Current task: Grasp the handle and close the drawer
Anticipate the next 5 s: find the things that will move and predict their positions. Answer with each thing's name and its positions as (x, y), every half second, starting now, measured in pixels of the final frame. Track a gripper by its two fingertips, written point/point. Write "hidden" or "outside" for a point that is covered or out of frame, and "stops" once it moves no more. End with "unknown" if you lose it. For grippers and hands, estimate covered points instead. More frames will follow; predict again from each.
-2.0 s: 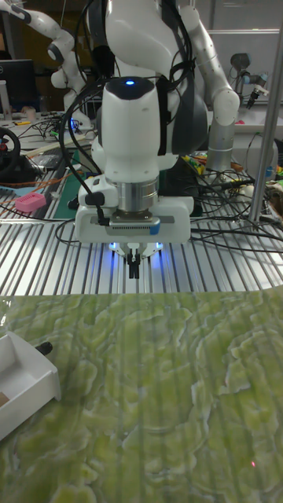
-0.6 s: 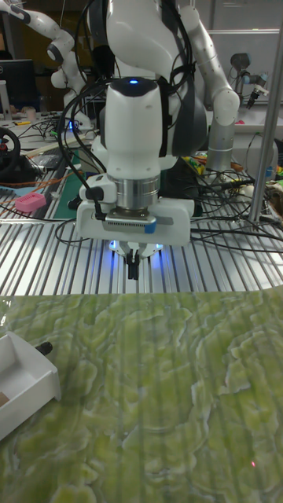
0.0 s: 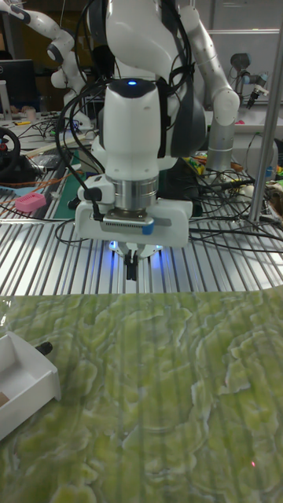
robot gripper: (129, 279)/(134, 279) (124, 281)/(129, 282) (115, 288)/(121, 289) (105, 298)/(110, 299) (99, 303)/(104, 305) (96, 306)/(101, 308) (97, 308)/(102, 310) (98, 308)/(102, 310) (94, 310)/(98, 312) (72, 320)/(76, 322) (51, 330)/(55, 333)

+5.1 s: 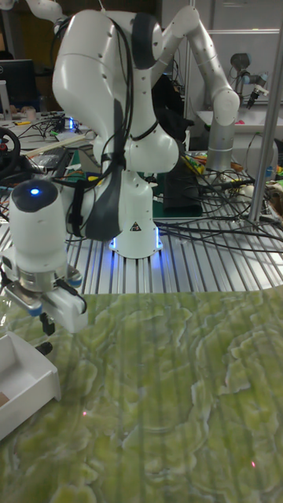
robot gripper: (46, 332)/(50, 335) (46, 333)/(50, 336) (46, 334)/(50, 336) (46, 334)/(50, 337) (46, 333)/(52, 338) (45, 332)/(55, 339) (39, 328)/(60, 344) (36, 325)/(65, 348) (36, 329)/(66, 352) (37, 333)/(66, 355) (38, 335)/(66, 356)

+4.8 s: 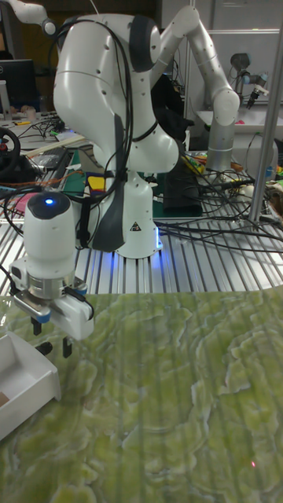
white drawer with black handle: (21, 383) (21, 383) (21, 383) (21, 383) (21, 383) (21, 383) (21, 384) (20, 385) (18, 387) (17, 389) (16, 391)
robot gripper: (37, 334)/(67, 357) (38, 337)/(64, 356) (39, 339)/(61, 355) (40, 342)/(58, 355) (41, 345)/(55, 354) (42, 347)/(52, 354) (40, 349)/(50, 355) (38, 350)/(48, 356) (36, 352)/(45, 358) (34, 354)/(43, 360) (30, 356)/(39, 362)

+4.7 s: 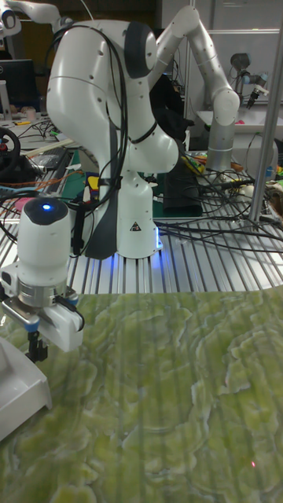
white drawer with black handle: (17, 389) (15, 392) (13, 395) (11, 398) (11, 400) (10, 403) (9, 404) (7, 407) (7, 408) (6, 410) (5, 413)
robot gripper: (33, 354)/(42, 360) (28, 357)/(37, 363) (23, 360)/(32, 366) (18, 362)/(27, 368) (16, 364)/(25, 370) (13, 366)/(23, 371) (10, 367)/(20, 373) (6, 369)/(15, 374) (3, 370)/(13, 376) (2, 372)/(12, 377) (1, 374)/(10, 379)

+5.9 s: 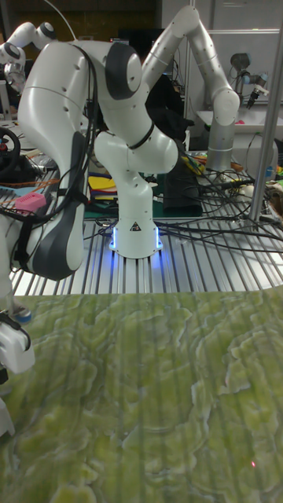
white drawer with black handle: (4, 420) (2, 426) (1, 434) hidden hidden hidden hidden hidden hidden hidden hidden

